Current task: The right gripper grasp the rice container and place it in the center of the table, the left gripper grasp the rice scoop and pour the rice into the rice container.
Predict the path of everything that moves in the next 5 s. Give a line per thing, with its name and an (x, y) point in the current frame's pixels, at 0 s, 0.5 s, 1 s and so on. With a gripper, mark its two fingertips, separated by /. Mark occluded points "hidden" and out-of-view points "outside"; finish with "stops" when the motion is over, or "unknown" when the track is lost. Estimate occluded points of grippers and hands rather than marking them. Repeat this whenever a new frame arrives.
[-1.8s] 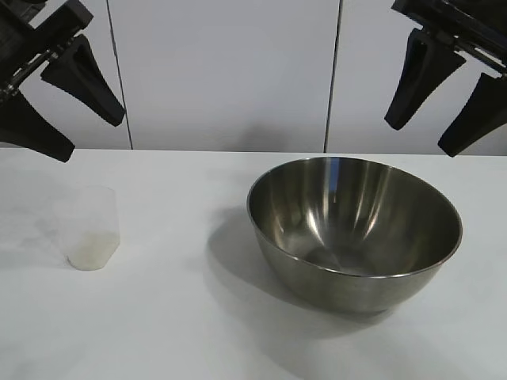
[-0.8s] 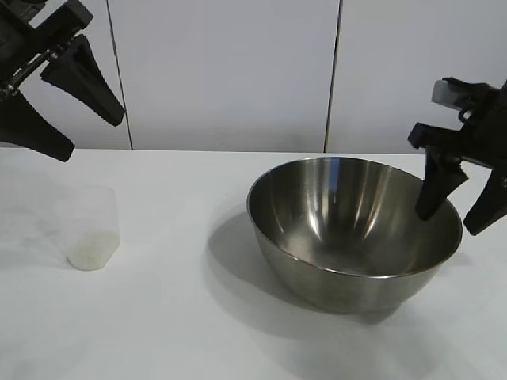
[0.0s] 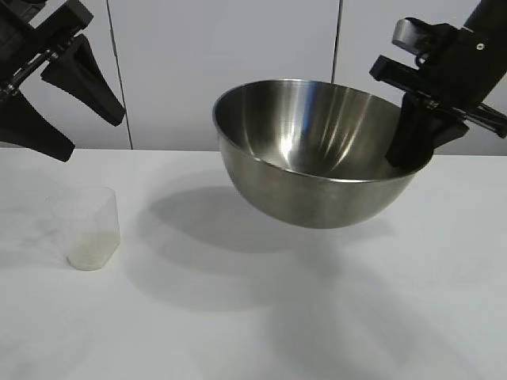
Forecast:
stainless steel bowl: (322, 153) (236, 194) (217, 225) (222, 226) stops
left gripper: (68, 156)/(120, 120) (68, 156)/(120, 120) (68, 156)/(120, 120) (68, 156)/(120, 121) (67, 157)/(120, 121) (67, 157)/(120, 121) (67, 157)/(120, 121) (67, 157)/(120, 121) (67, 156)/(120, 121) (56, 143)/(109, 120) (23, 79)/(60, 65)
right gripper: (392, 161)/(406, 164) (317, 196)/(330, 200) (293, 195)/(324, 205) (386, 114)/(431, 124) outside outside outside outside outside outside outside

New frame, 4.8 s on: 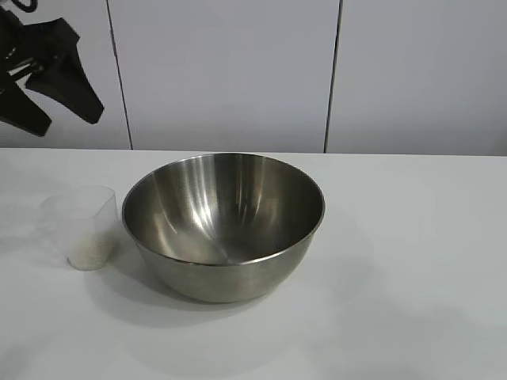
clear plastic rice scoop: (85, 226) (85, 226) (85, 226) (85, 226) (85, 226) (85, 226) (85, 226) (84, 226) (79, 226) (68, 211) (105, 182)
left gripper: (45, 131)/(97, 118) (0, 28)/(23, 12) outside outside outside (8, 279)/(36, 247) (28, 270)/(55, 237) (44, 255)/(67, 223) (47, 246)/(60, 215) (45, 221)/(48, 191) (76, 199)/(90, 155)

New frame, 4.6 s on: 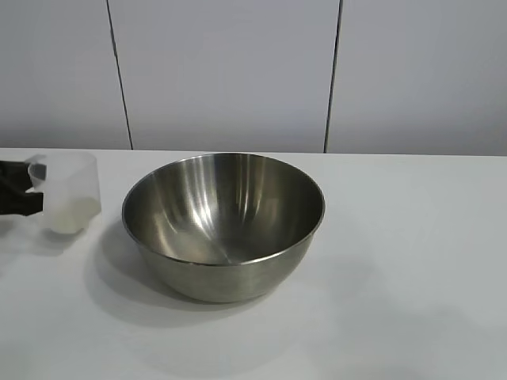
clear plastic rice scoop: (67, 192) (120, 179) (173, 166) (186, 155) (178, 124) (184, 97) hidden (109, 70) (70, 122) (53, 182) (53, 217)
left gripper: (42, 203)/(45, 172) (89, 197)/(107, 148) (135, 191)/(169, 124) (149, 175)/(202, 122) (166, 122)/(215, 98) (174, 83)/(224, 54) (167, 75)/(186, 30) (144, 67)/(120, 45) (73, 117)/(50, 103) (32, 183)/(18, 166) (37, 223)/(25, 197)

